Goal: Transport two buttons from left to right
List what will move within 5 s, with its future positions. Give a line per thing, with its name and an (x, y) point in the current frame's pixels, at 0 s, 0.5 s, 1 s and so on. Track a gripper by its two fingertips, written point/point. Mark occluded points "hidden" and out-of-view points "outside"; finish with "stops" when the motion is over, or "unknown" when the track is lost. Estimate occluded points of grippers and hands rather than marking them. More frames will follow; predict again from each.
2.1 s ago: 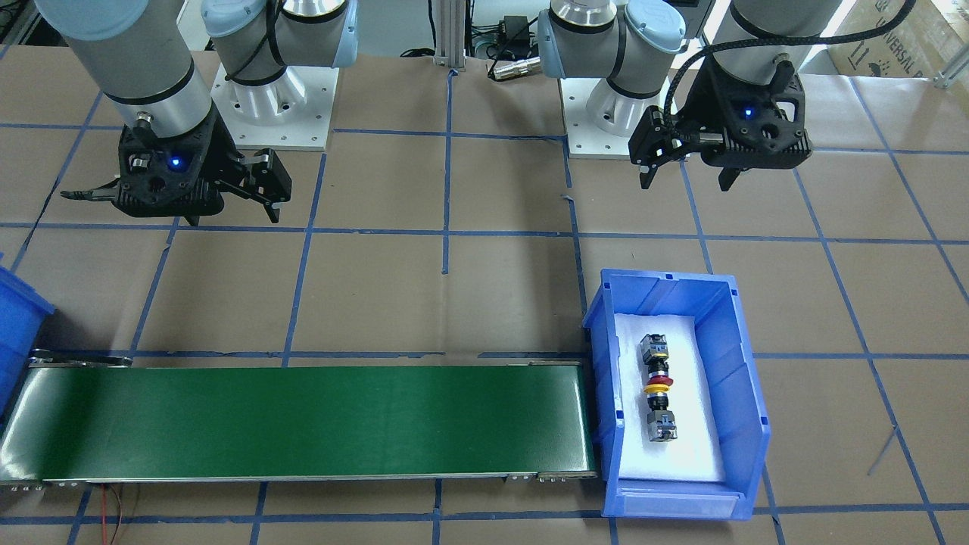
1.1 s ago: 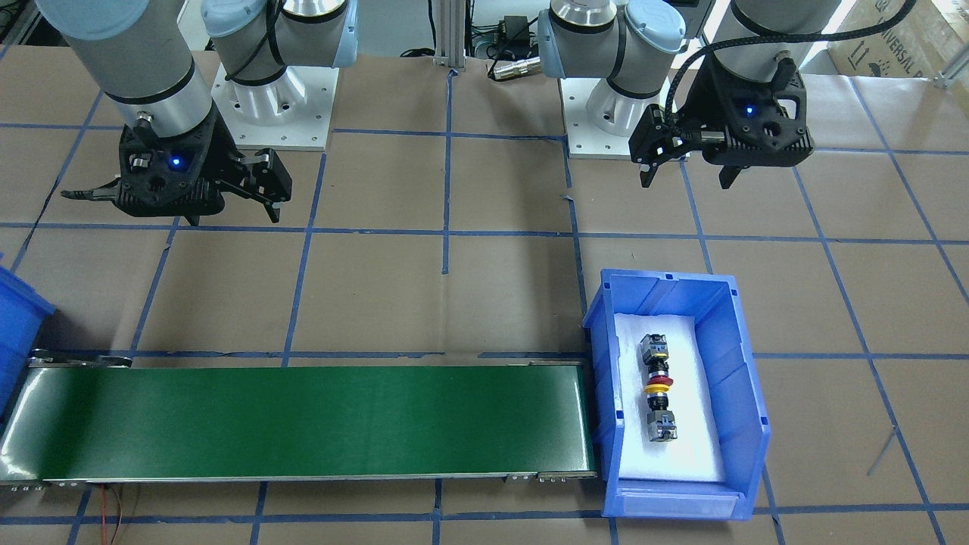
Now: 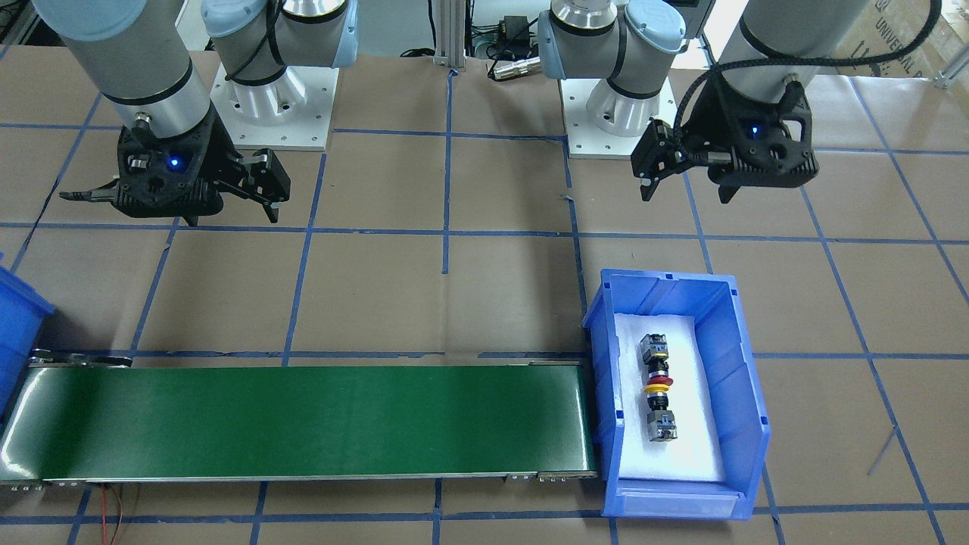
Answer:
red push button: (656, 360) (656, 360) (656, 360) (656, 360) (660, 359) (672, 354) (684, 349) (673, 347) (595, 353) (566, 368) (546, 383)
robot's left gripper: (712, 207)/(642, 204) (737, 302)/(673, 298) (705, 329)/(649, 326) (686, 341)/(634, 338) (673, 356)/(625, 353) (662, 365)/(631, 364) (675, 366)/(657, 365) (684, 343)/(663, 344) (602, 349)/(579, 349) (548, 369)/(526, 369) (537, 392)/(516, 392)

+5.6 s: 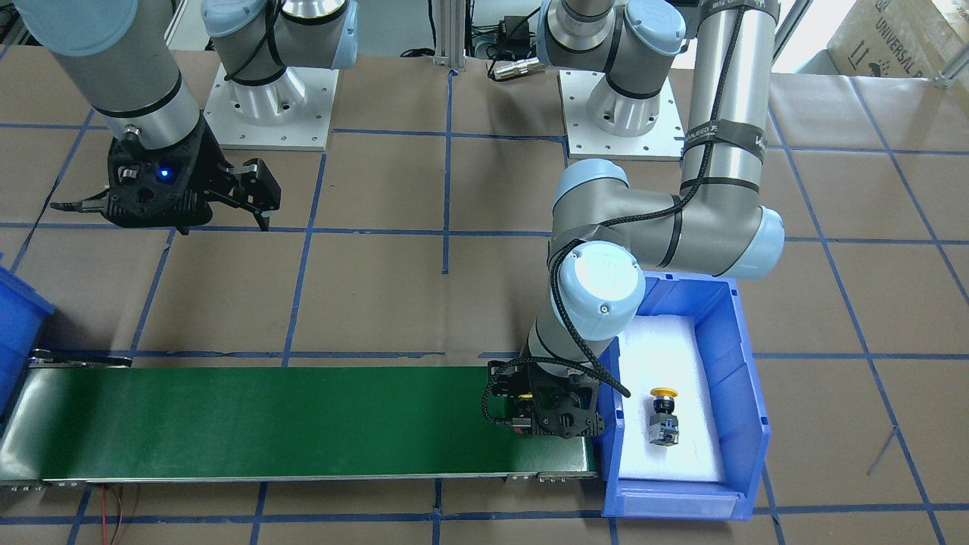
red push button: (521, 403) (513, 403) (505, 404) (496, 404) (486, 404) (476, 404) (467, 404) (456, 405) (446, 406) (435, 406) (425, 406)
yellow push button: (663, 416) (663, 416) (663, 416) (663, 416) (663, 416) (663, 416) (663, 416) (664, 411) (657, 398) (638, 372) (620, 345)
robot's left gripper: (537, 398)/(509, 398) (559, 379)/(495, 376) (648, 396)/(581, 392) (702, 414)/(639, 408) (700, 414)/(642, 409) (683, 410)/(629, 410) (682, 431)/(631, 432) (674, 435)/(634, 435) (669, 422)/(649, 422) (683, 389)/(662, 389) (638, 369)/(615, 370)

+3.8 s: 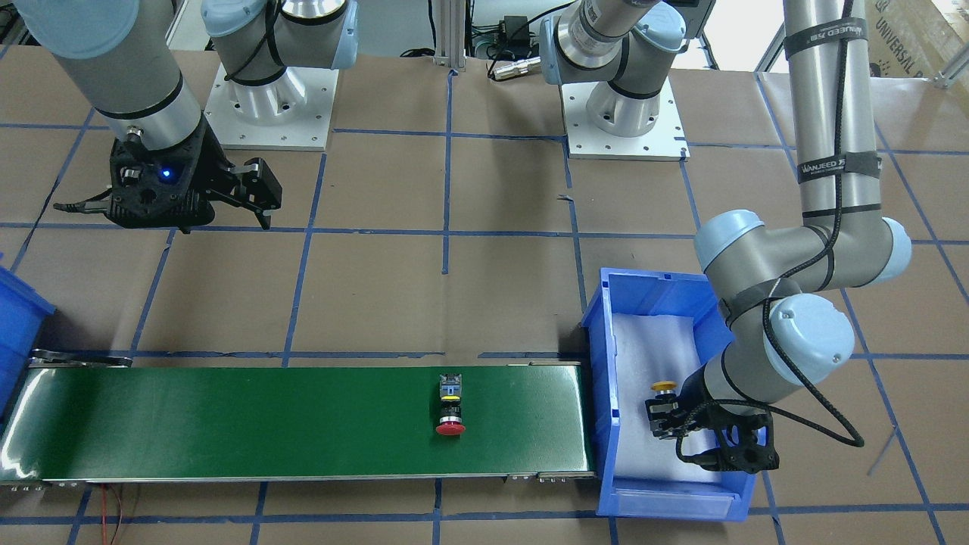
red push button: (450, 406) (440, 406) (429, 406) (420, 406) (410, 406) (400, 406) (390, 406) (380, 407) (370, 407) (359, 407) (349, 407)
yellow push button: (665, 409) (646, 382) (628, 356) (600, 356) (562, 385) (544, 400) (543, 401) (543, 402) (541, 403) (529, 403) (518, 403)
robot's left gripper: (666, 430)/(646, 431) (677, 407)/(656, 407) (667, 370)/(644, 371) (594, 379)/(570, 380) (555, 410)/(533, 411) (550, 424)/(528, 425) (550, 419)/(528, 420) (549, 417)/(528, 417) (551, 416)/(526, 417) (571, 408)/(512, 408) (619, 335)/(552, 336)

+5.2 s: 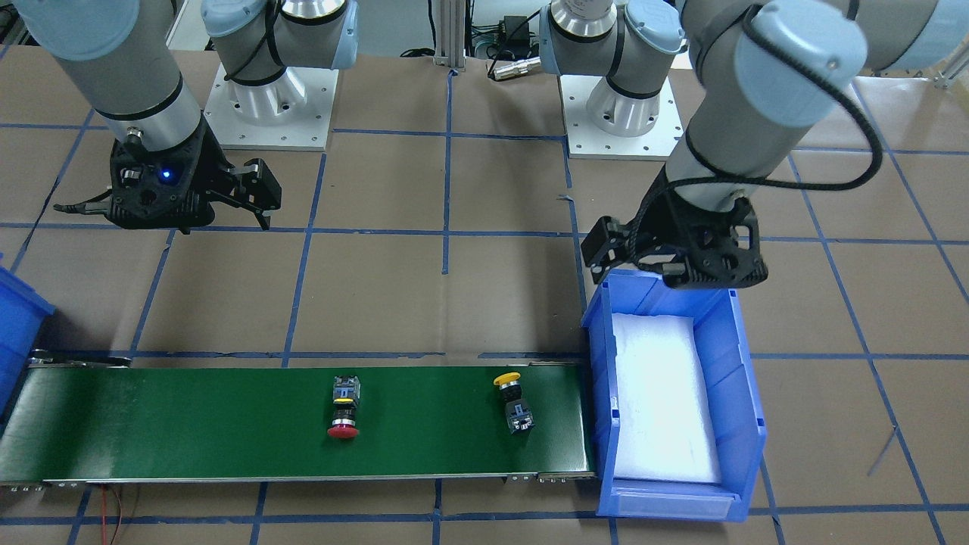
red push button: (345, 407) (334, 408) (324, 408) (313, 409) (303, 409) (292, 409) (283, 409) (273, 409) (245, 399) (189, 374) hidden
yellow push button: (513, 403) (503, 403) (494, 403) (484, 403) (474, 403) (464, 403) (454, 403) (444, 403) (435, 403) (425, 403) (415, 403)
robot's left gripper: (659, 280)/(591, 281) (702, 177)/(632, 176) stops
robot's right gripper: (266, 226)/(193, 229) (266, 227)/(194, 230) (266, 258)/(194, 262) (272, 328)/(202, 331) (278, 366)/(211, 367) (288, 386)/(223, 384) (298, 394)/(236, 392) (299, 400)/(239, 398) (278, 395)/(255, 393) (238, 366)/(213, 366) (40, 332)/(10, 333)

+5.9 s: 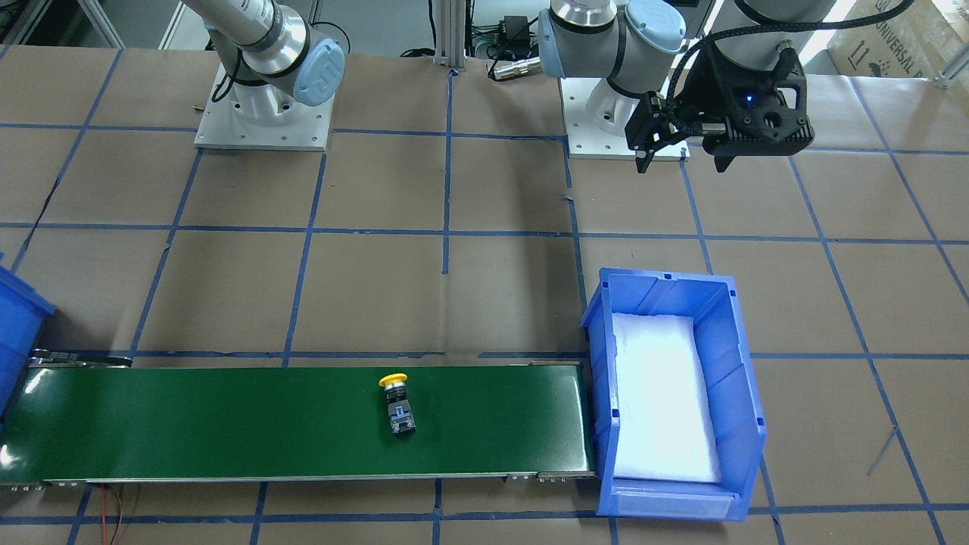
yellow push button: (398, 404) (389, 404) (379, 404) (369, 404) (359, 404) (349, 404) (338, 404) (329, 404) (320, 404) (310, 404) (301, 405)
robot's right gripper: outside outside outside outside outside outside outside outside (130, 327)/(46, 325) (232, 356)/(157, 351) (269, 391)/(202, 385)

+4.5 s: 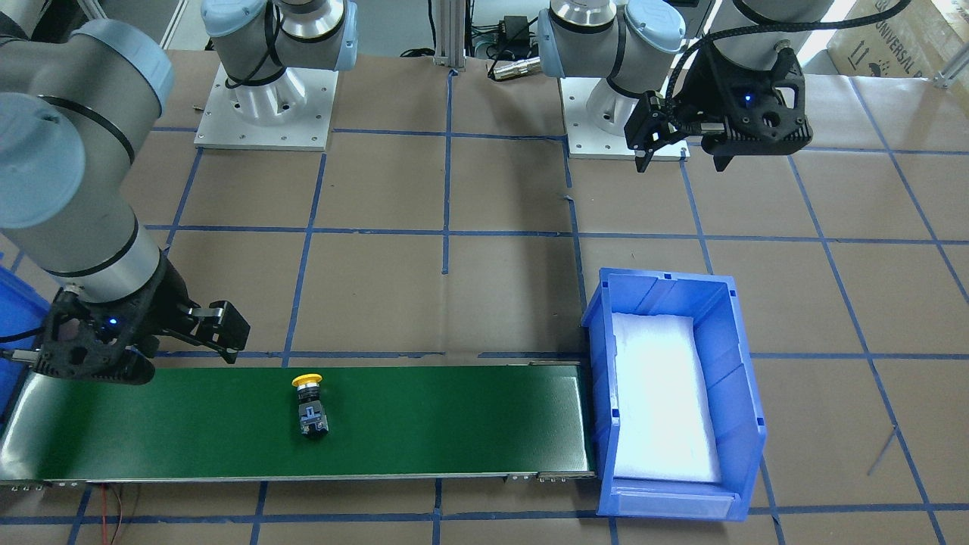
yellow push button: (310, 404) (301, 405) (291, 405) (276, 403) (238, 388) (201, 373) hidden hidden hidden hidden hidden
robot's right gripper: (231, 356)/(157, 350) (269, 391)/(202, 385) (296, 405)/(237, 398) (306, 405)/(248, 400) (302, 399)/(268, 397) (250, 378)/(227, 377) (79, 331)/(52, 332) outside outside outside outside

